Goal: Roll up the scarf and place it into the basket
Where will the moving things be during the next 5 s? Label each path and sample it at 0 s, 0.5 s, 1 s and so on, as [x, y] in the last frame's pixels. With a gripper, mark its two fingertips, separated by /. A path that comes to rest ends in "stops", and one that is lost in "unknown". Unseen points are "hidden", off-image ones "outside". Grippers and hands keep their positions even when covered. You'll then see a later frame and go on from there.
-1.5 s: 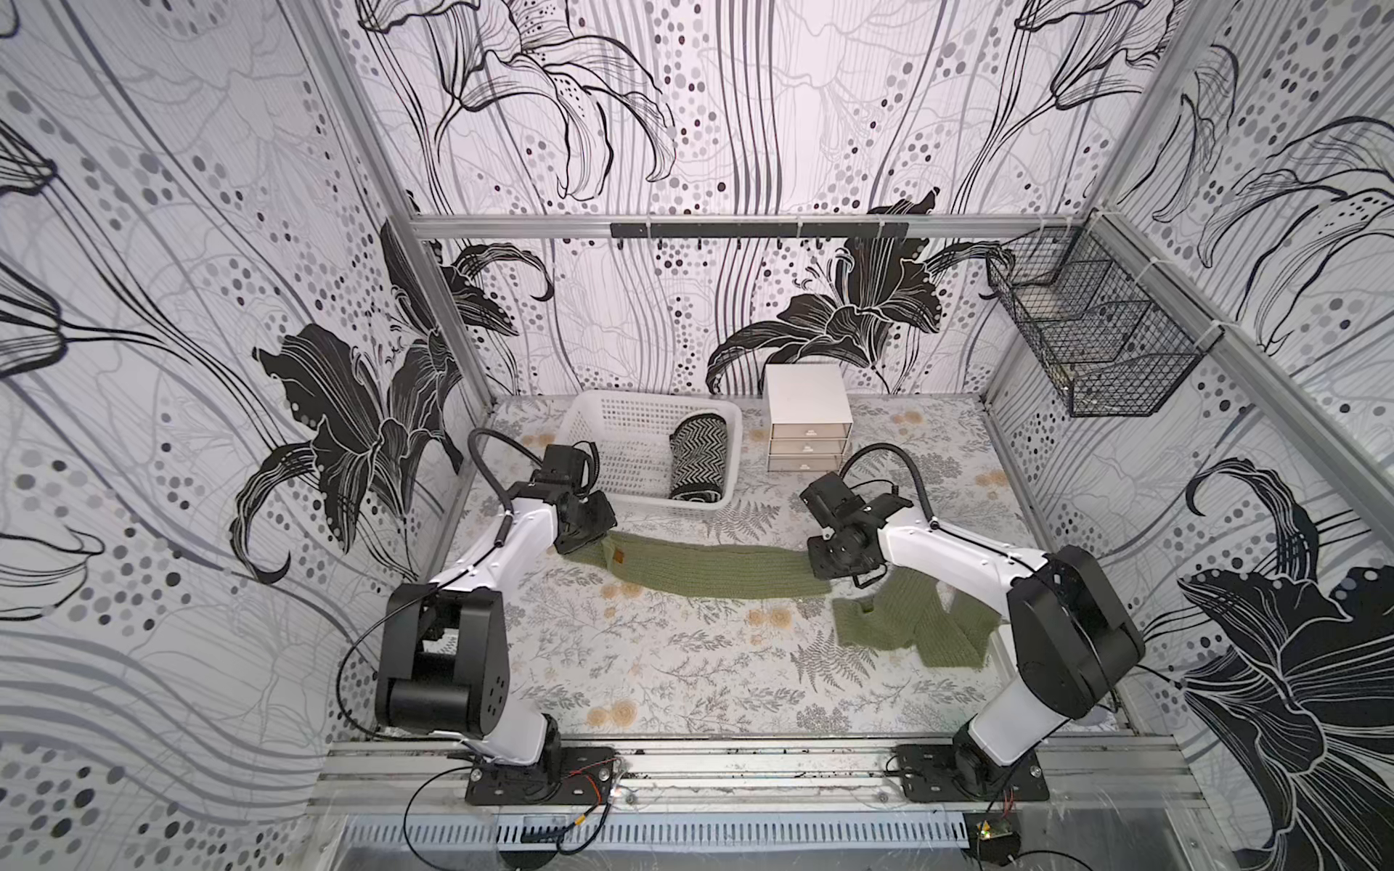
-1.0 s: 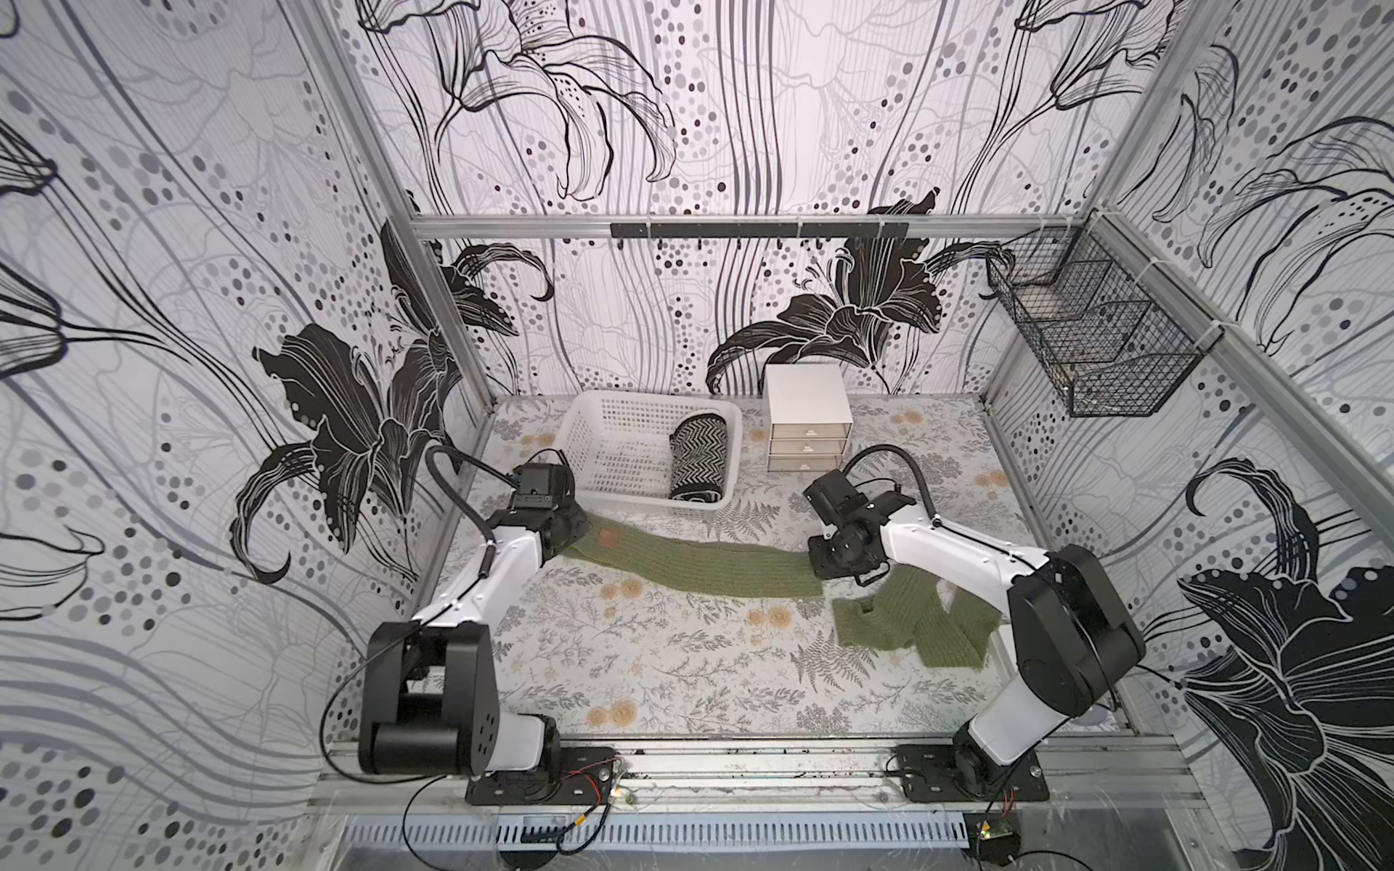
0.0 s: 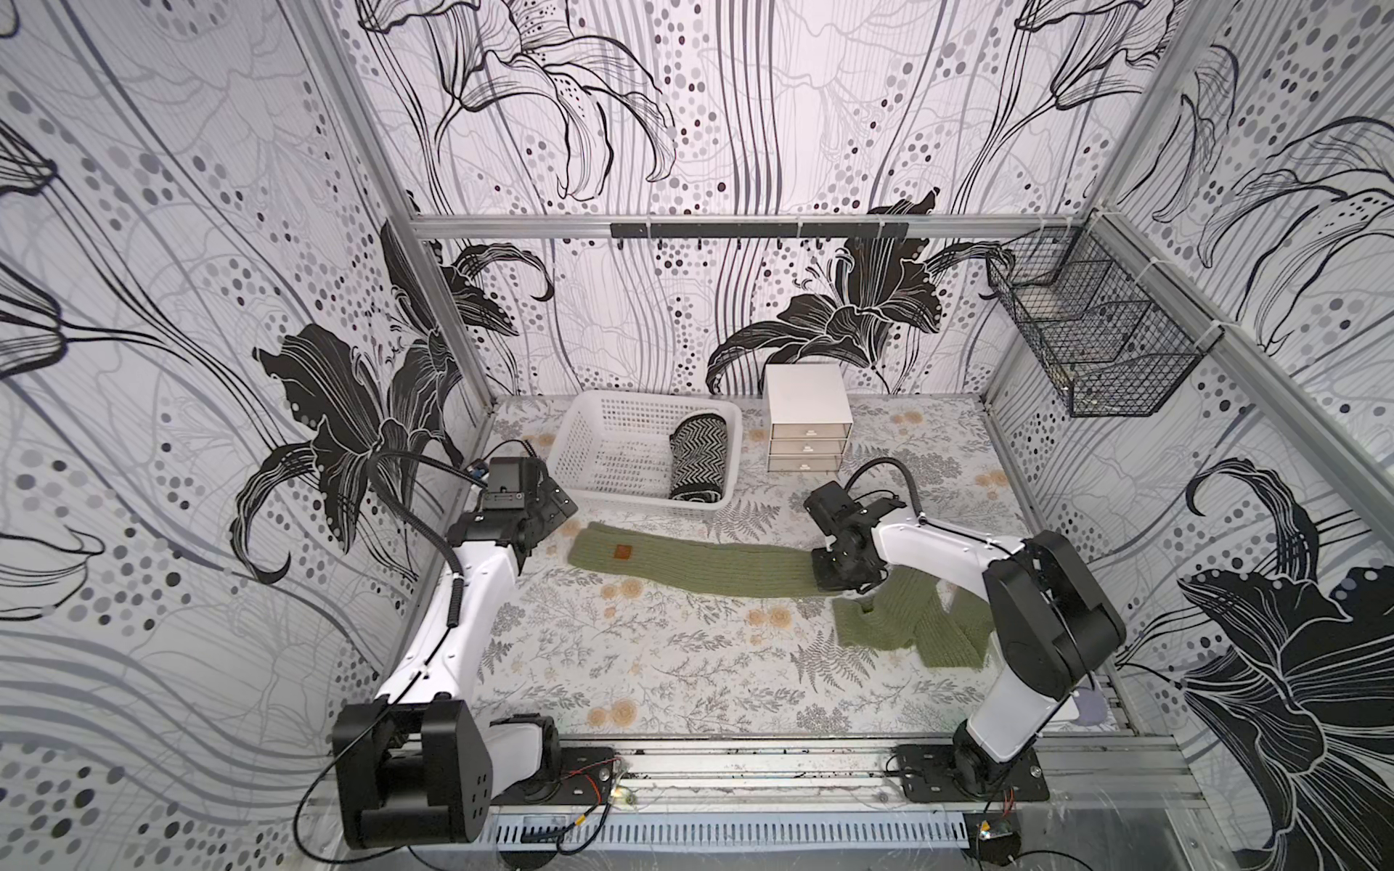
olive green knit scarf: [701, 566] [684, 564] [667, 561] [654, 560] [666, 567] [698, 586] [718, 597] stops
robot's left gripper: [509, 540]/[556, 502] [519, 541]/[567, 505] [498, 538]/[549, 502] [529, 552]/[575, 516] [552, 549]/[595, 514] [599, 571]/[638, 546] [660, 599]/[695, 584] [662, 595]/[675, 590] [667, 575]/[668, 575] [661, 564]/[684, 557] [697, 560]/[722, 554]
robot's right gripper: [834, 582]/[835, 582] [759, 554]/[760, 554] [632, 533]/[633, 533] [668, 573]/[688, 565] [675, 570]/[676, 570] [733, 612]/[733, 612] [765, 578]/[773, 575] [781, 586]/[790, 583] stops

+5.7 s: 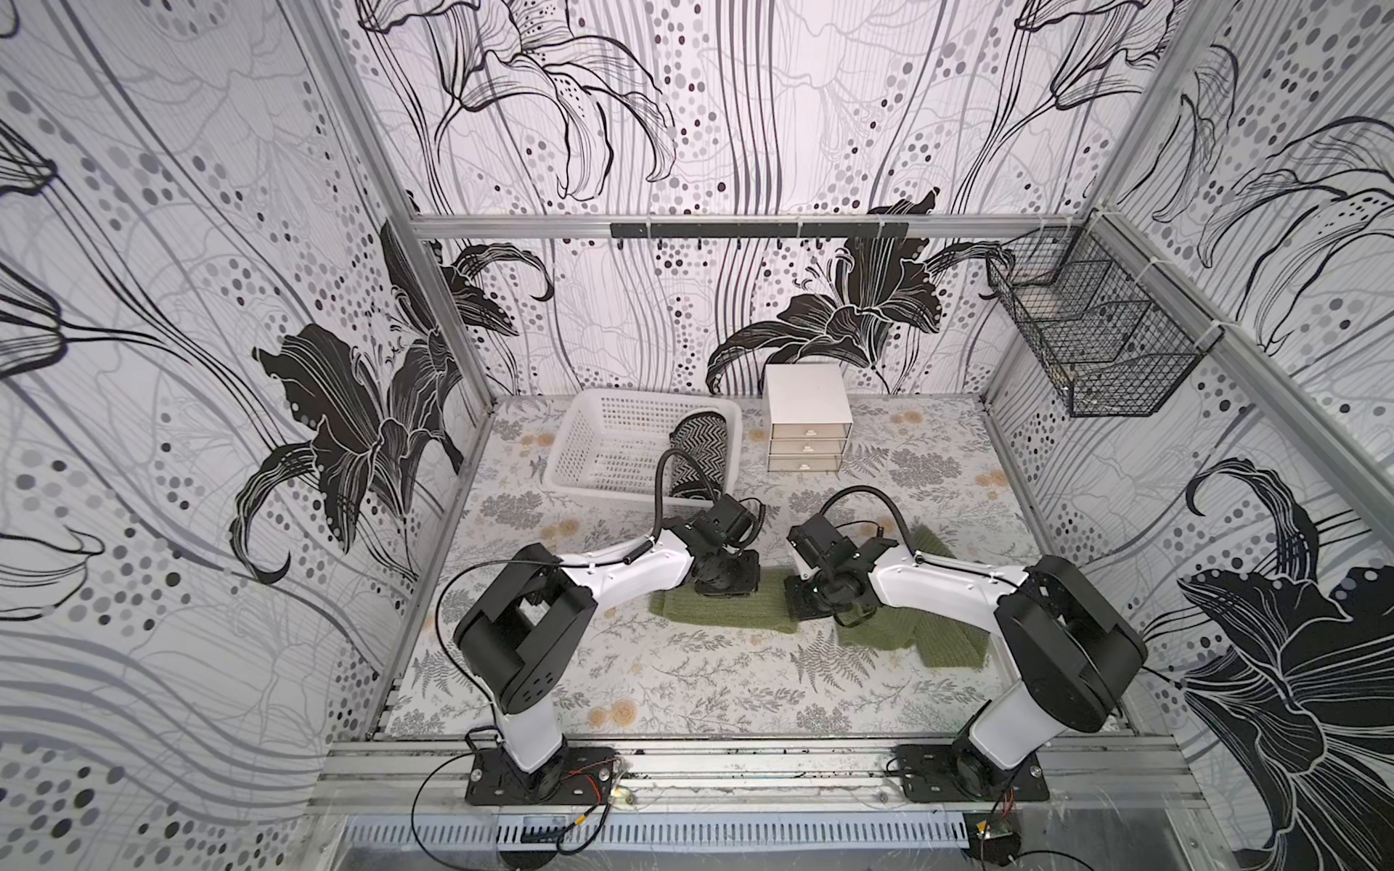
robot's left gripper: [746, 588]/[753, 588] [779, 587]/[786, 587] [785, 596]/[791, 596] [765, 594]/[770, 594] [756, 593]/[761, 592] [744, 587]/[750, 587] [719, 580]/[752, 579] [749, 571]/[751, 570] [726, 576]/[727, 576] [716, 582]/[716, 582] [714, 582]/[718, 581]
robot's right gripper: [794, 608]/[795, 608] [820, 605]/[821, 605] [811, 598]/[811, 598] [803, 587]/[804, 587] [774, 589]/[774, 589] [757, 599]/[758, 599] [752, 594]/[752, 594] [754, 592]/[755, 592] [762, 579]/[778, 579] [738, 588]/[755, 589] [741, 593]/[742, 593]

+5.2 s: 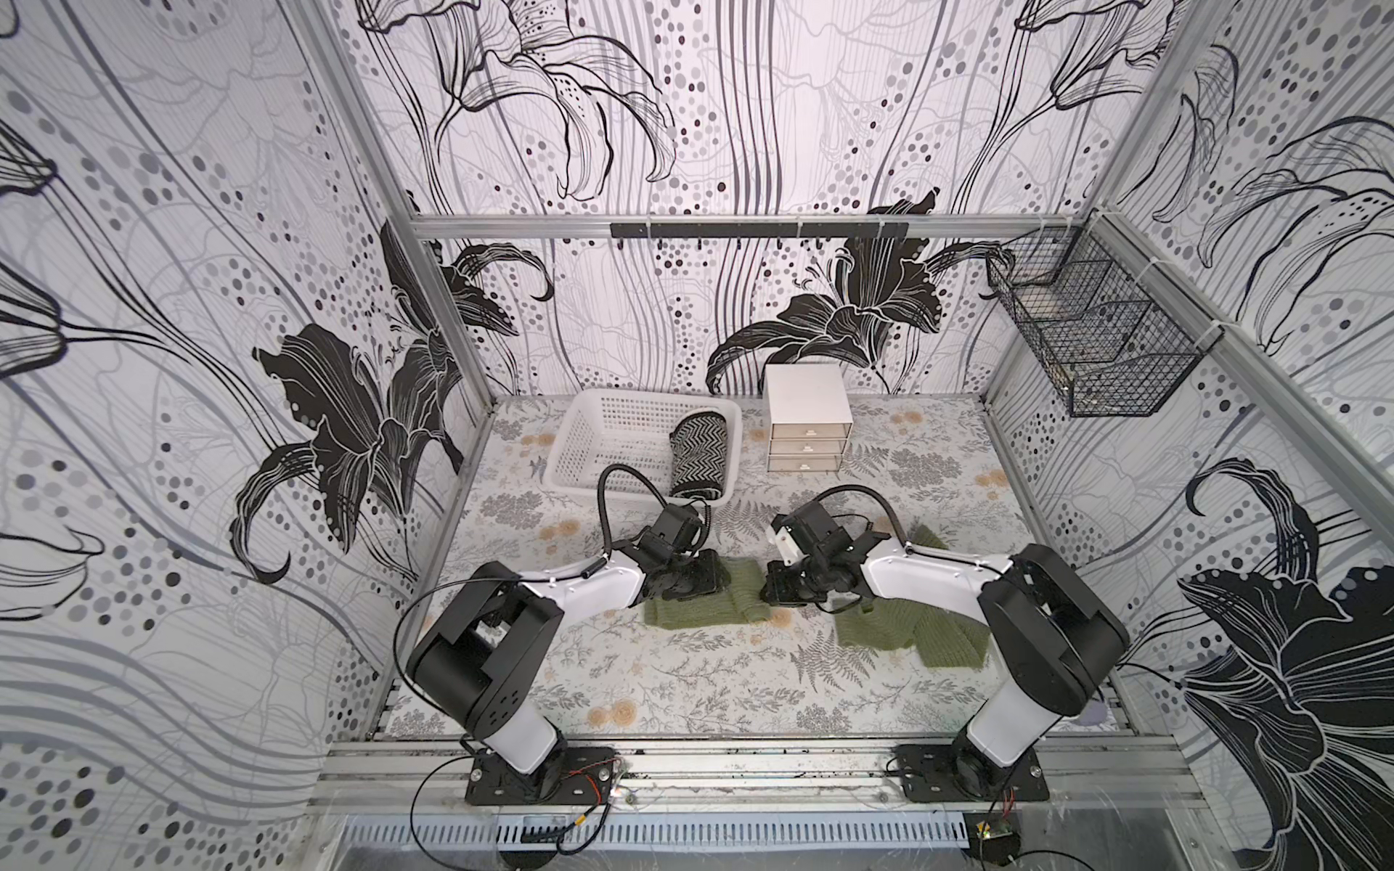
olive green knit scarf: [708, 592] [763, 602] [773, 603] [773, 603] [773, 602] [768, 603] [757, 604] [748, 602] [742, 601] [754, 608] [768, 616]
robot's left gripper: [710, 583]/[728, 579] [730, 585]/[750, 582] [783, 583]/[807, 579] [789, 590]/[802, 587] [794, 590]/[795, 590] [791, 595]/[792, 595] [775, 603]/[776, 603] [770, 600]/[771, 600] [764, 597]/[764, 597] [749, 596]/[761, 592] [740, 588]/[754, 584]
robot's right gripper: [763, 597]/[763, 597] [817, 592]/[818, 592] [821, 594]/[822, 594] [813, 591]/[815, 591] [809, 590]/[825, 588] [831, 597]/[848, 596] [797, 605]/[812, 607] [773, 589]/[785, 594] [764, 588]/[765, 588] [778, 596]/[779, 596] [797, 612]/[799, 612]

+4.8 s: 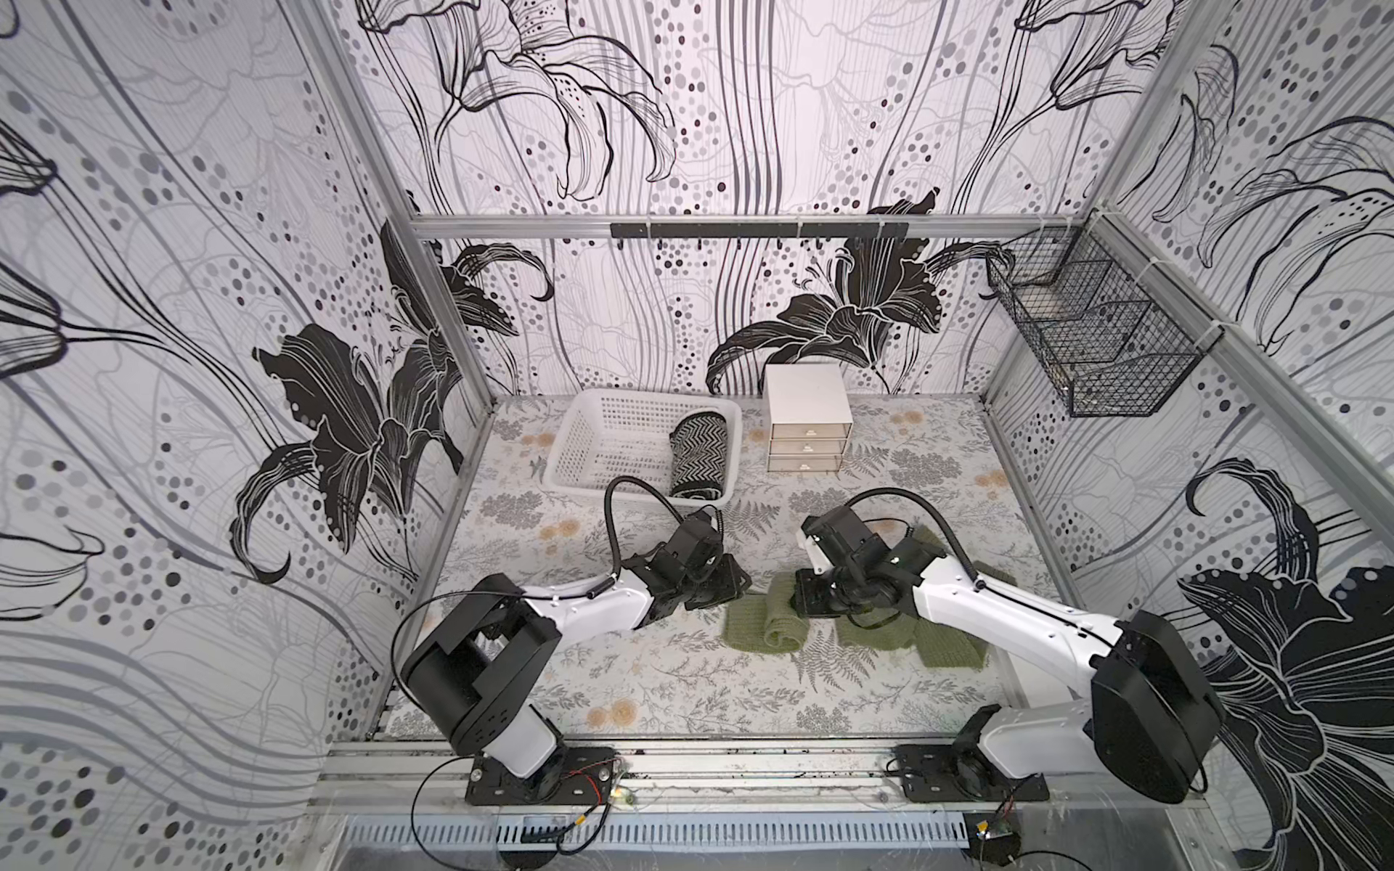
olive green knit scarf: [767, 614] [771, 618] [769, 616] [764, 616] [762, 618] [758, 621] [758, 618] [725, 555] [686, 500] [668, 462] [689, 445]
robot's left gripper: [737, 586]/[750, 582] [766, 590]/[780, 585] [784, 600]/[786, 599] [769, 605]/[770, 604] [756, 619]/[757, 619] [749, 624]/[750, 624] [747, 621]/[748, 621] [679, 518]/[711, 500] [585, 497]/[619, 466] [595, 468]/[622, 436] [612, 451]/[630, 424]
robot's right gripper: [793, 605]/[794, 605] [798, 612]/[799, 611] [789, 601]/[790, 601] [785, 595]/[808, 594] [779, 604]/[806, 605] [753, 615]/[783, 619] [751, 616]/[754, 617] [725, 570]/[728, 570] [667, 458]/[670, 458] [656, 453]/[659, 454] [683, 425]/[685, 427]

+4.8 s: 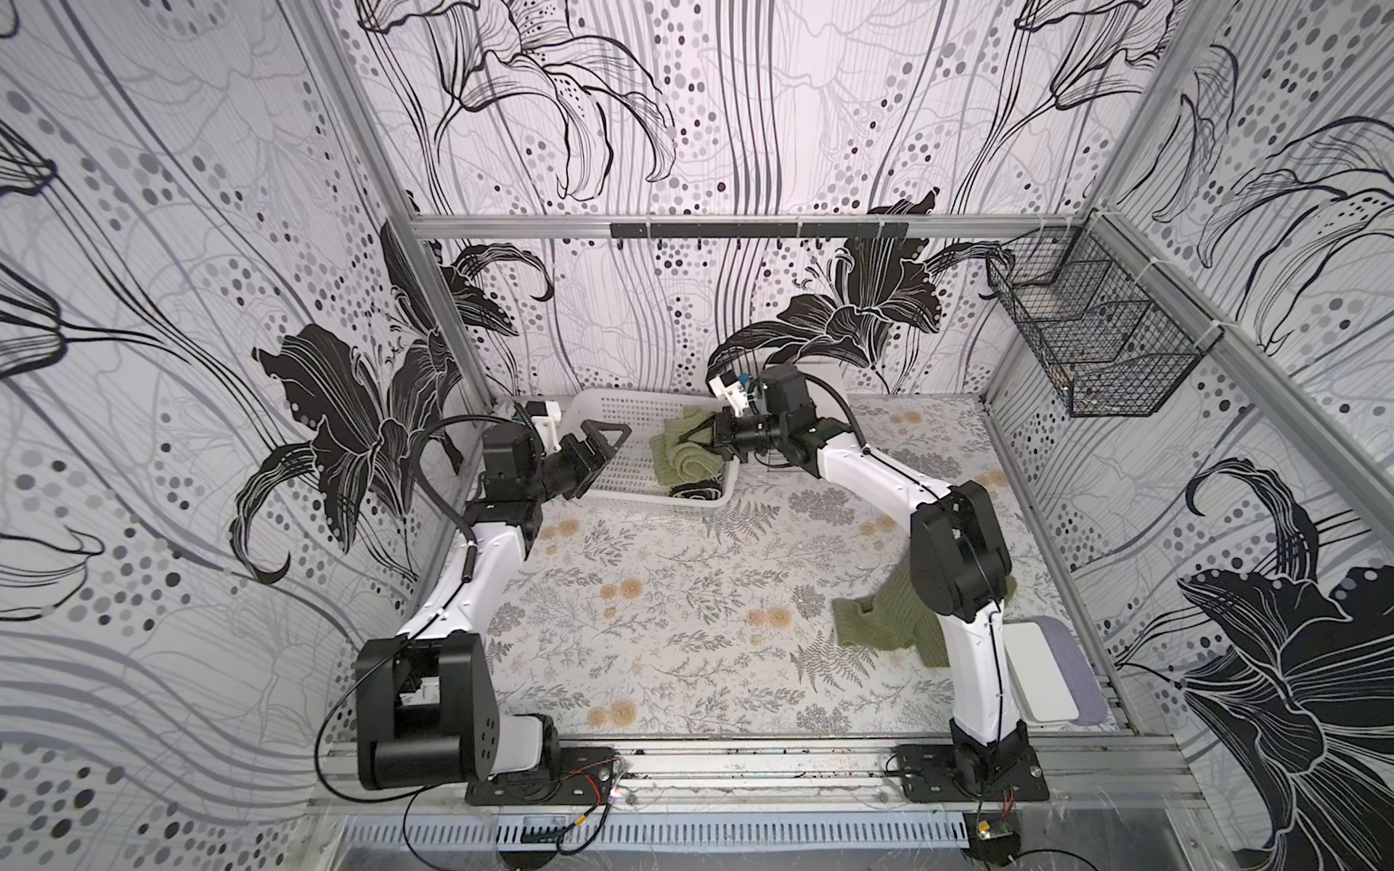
olive green knit scarf: [688, 449] [690, 438] [692, 444] [696, 442] [670, 409] [651, 438] stops
robot's left gripper: [604, 456]/[626, 428] [642, 446]/[654, 421] [687, 451]/[696, 435] [695, 446]/[695, 445] [657, 383]/[658, 382] [632, 447]/[633, 446] [637, 433]/[639, 432] [620, 442]/[651, 428] [587, 393]/[627, 381] [613, 434]/[659, 421] [585, 458]/[640, 448]
robot's right gripper: [683, 438]/[684, 439] [687, 424]/[688, 426] [690, 431]/[692, 433] [690, 434]/[696, 436] [749, 430]/[773, 443] [782, 458]/[813, 466] [789, 474]/[821, 482] [793, 485]/[826, 494] [832, 541]/[882, 548] [854, 624]/[912, 623] [827, 598]/[828, 598]

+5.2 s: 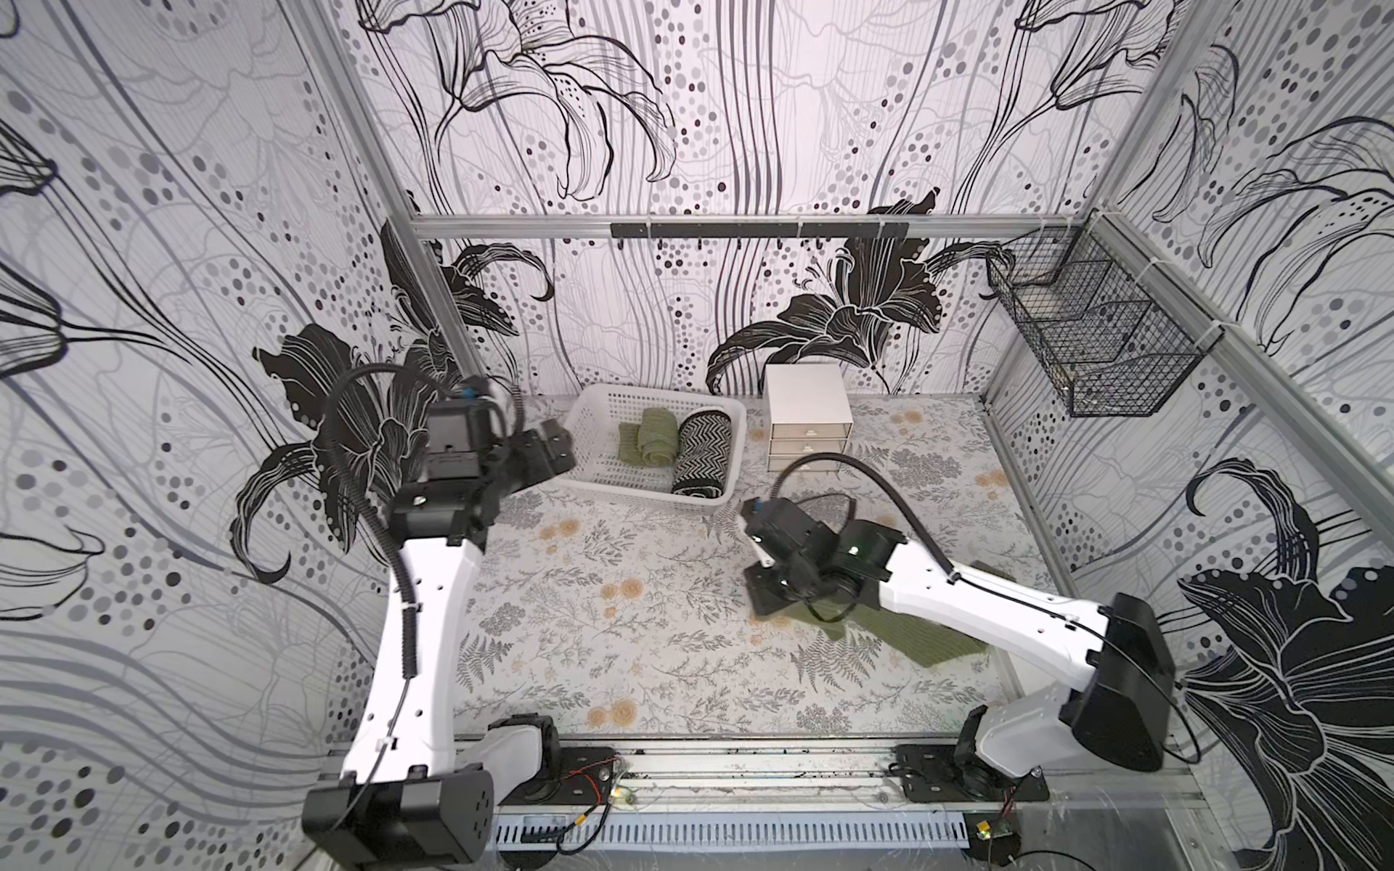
olive green knit scarf: [904, 612] [708, 561] [800, 587] [819, 592] [823, 594] [822, 594] [815, 593] [789, 586] [754, 566] [771, 556] [810, 575]
robot's left gripper: [513, 460]/[570, 438] [479, 477]/[534, 446] [556, 477]/[603, 454] [563, 505]/[609, 480] [560, 504]/[607, 479] [565, 501]/[610, 476] [567, 502]/[612, 477] [555, 503]/[601, 477] [481, 507]/[528, 467] [621, 502]/[667, 488] [673, 584]/[726, 582]
robot's right gripper: [753, 588]/[754, 588] [739, 498]/[739, 498] [859, 575]/[907, 574] [758, 566]/[792, 557] [747, 575]/[776, 566] [758, 574]/[790, 565] [760, 585]/[777, 579] [732, 562]/[732, 561] [614, 461]/[615, 460] [941, 493]/[942, 493] [949, 525]/[950, 525]

